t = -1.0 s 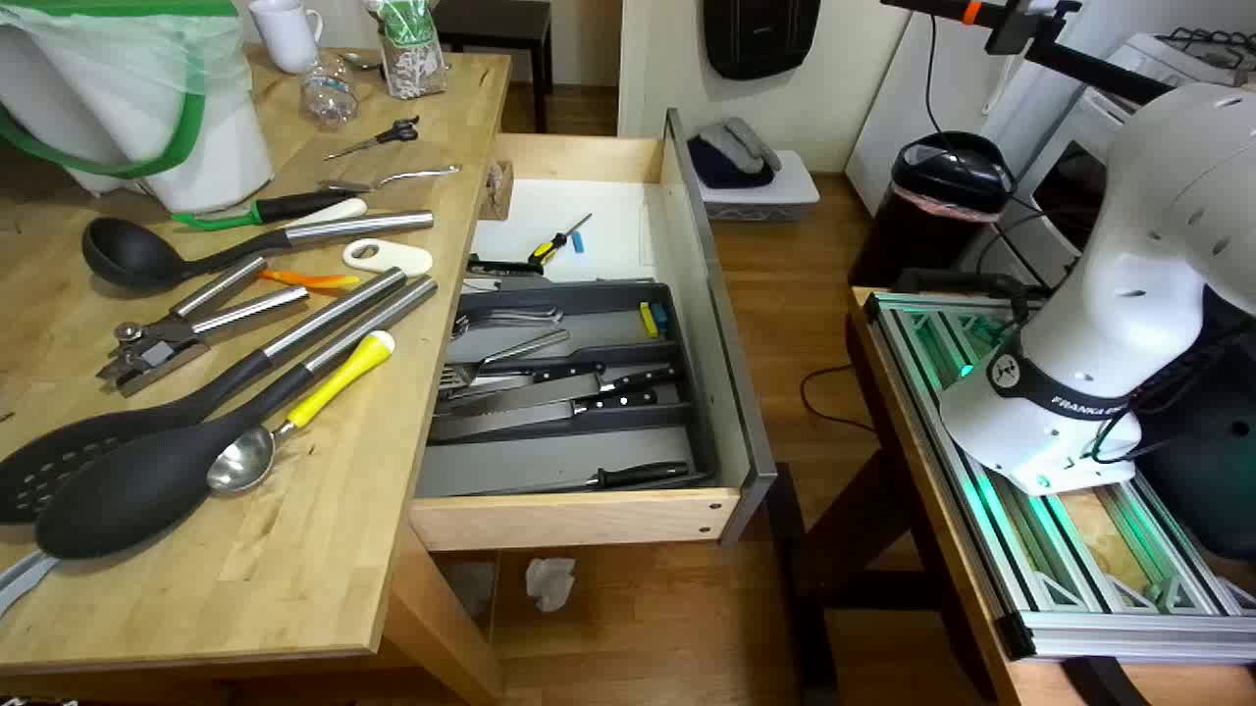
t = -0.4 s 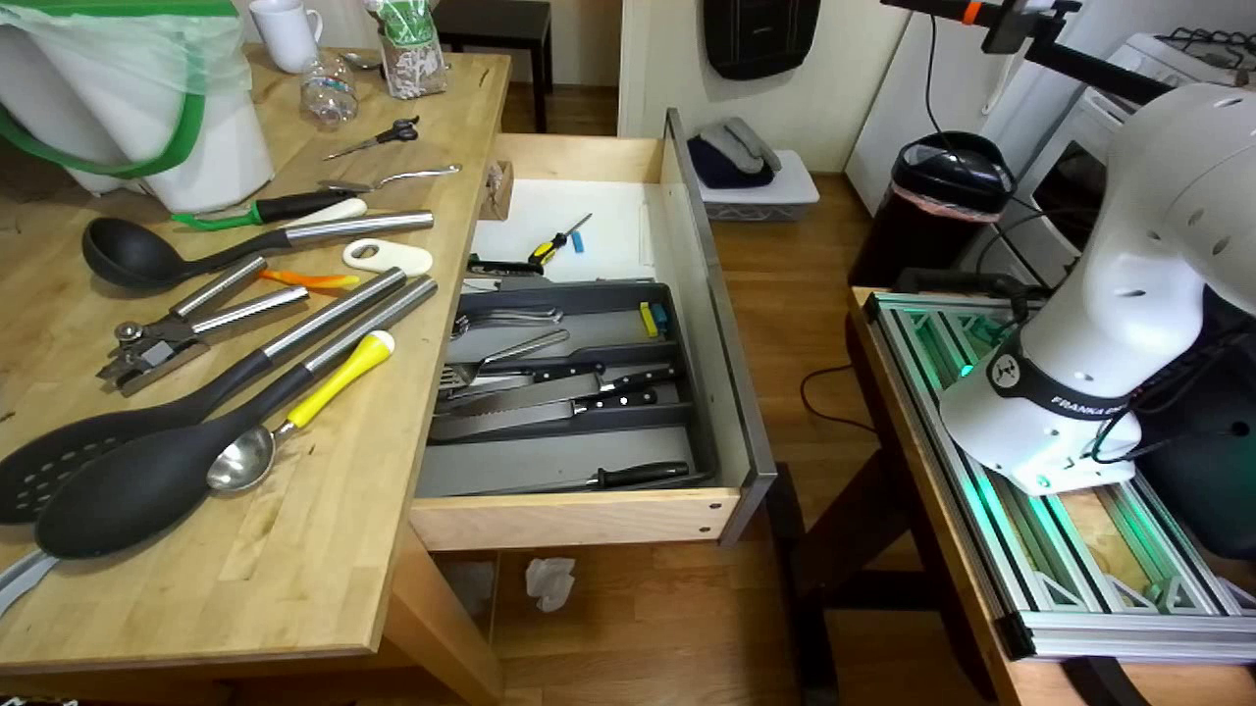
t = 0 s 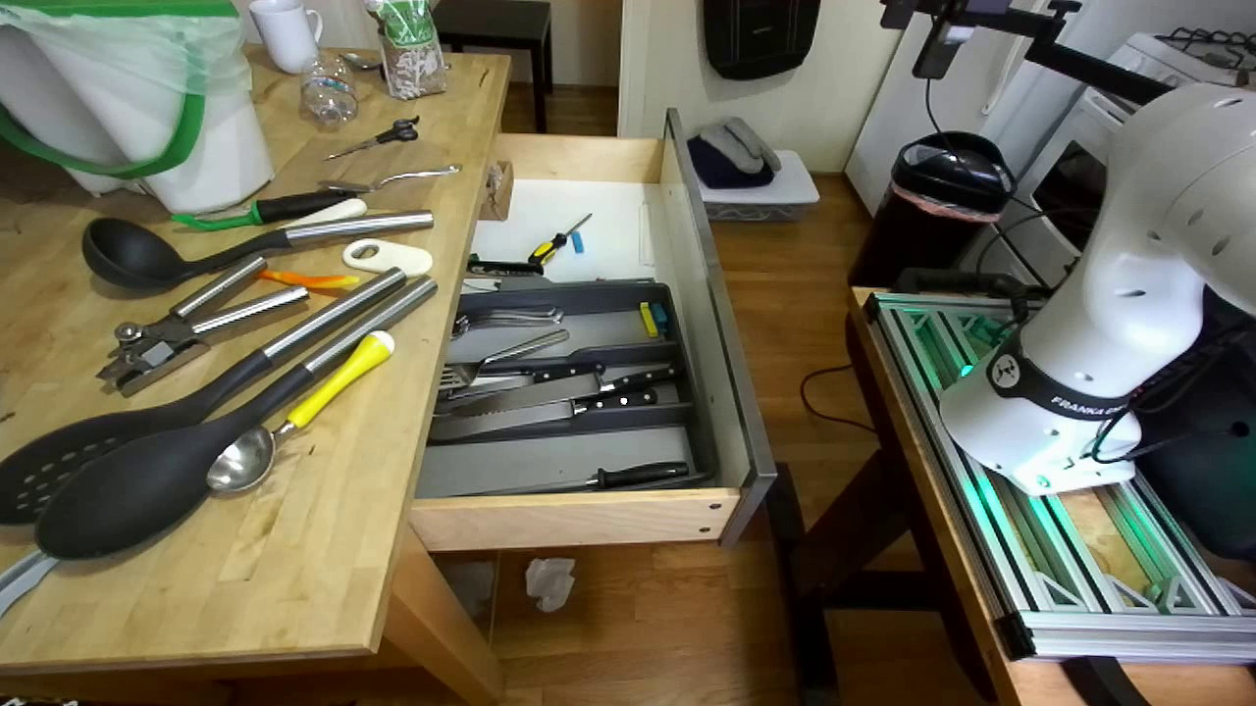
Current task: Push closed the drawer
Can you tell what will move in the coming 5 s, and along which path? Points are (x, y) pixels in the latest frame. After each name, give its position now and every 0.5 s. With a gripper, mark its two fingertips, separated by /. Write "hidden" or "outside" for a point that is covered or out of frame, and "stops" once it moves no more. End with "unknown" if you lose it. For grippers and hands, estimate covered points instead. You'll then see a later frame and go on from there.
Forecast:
wooden cutlery drawer with gray front: (581, 333) (581, 333) (581, 333) (581, 333) (581, 333) (581, 333) (581, 333) (571, 333) (561, 333) (528, 333) (475, 333)
black robot gripper: (891, 25)/(926, 76) (840, 109)/(856, 145) (795, 167)/(799, 180) (777, 185)/(779, 190) (767, 190)/(769, 194) (745, 233)/(747, 239) (728, 255)/(730, 261) (714, 253)/(716, 260) (701, 251)/(703, 259) (668, 240)/(669, 246) (612, 220)/(614, 225)

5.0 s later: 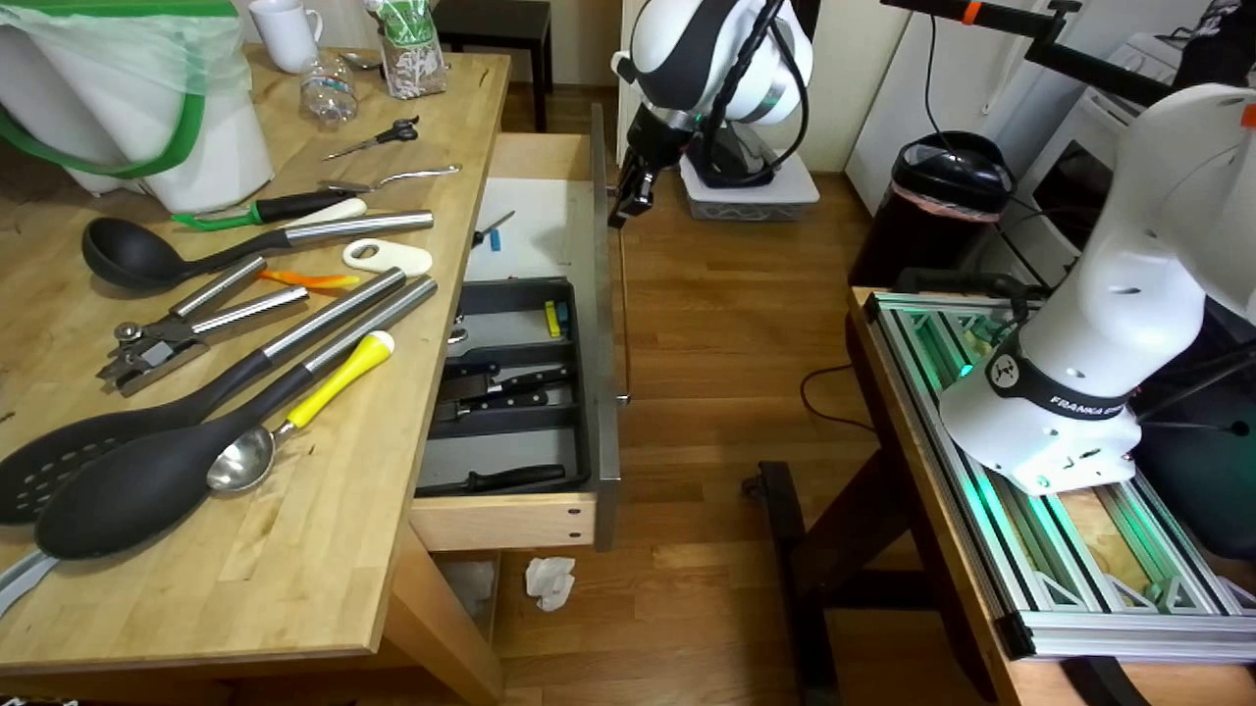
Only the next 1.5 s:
wooden cutlery drawer with gray front: (475, 333) (423, 335) (387, 336) (359, 337)
black robot gripper: (612, 220)/(614, 225) (602, 221)/(603, 227) (622, 200)/(622, 205) (657, 166)/(658, 172)

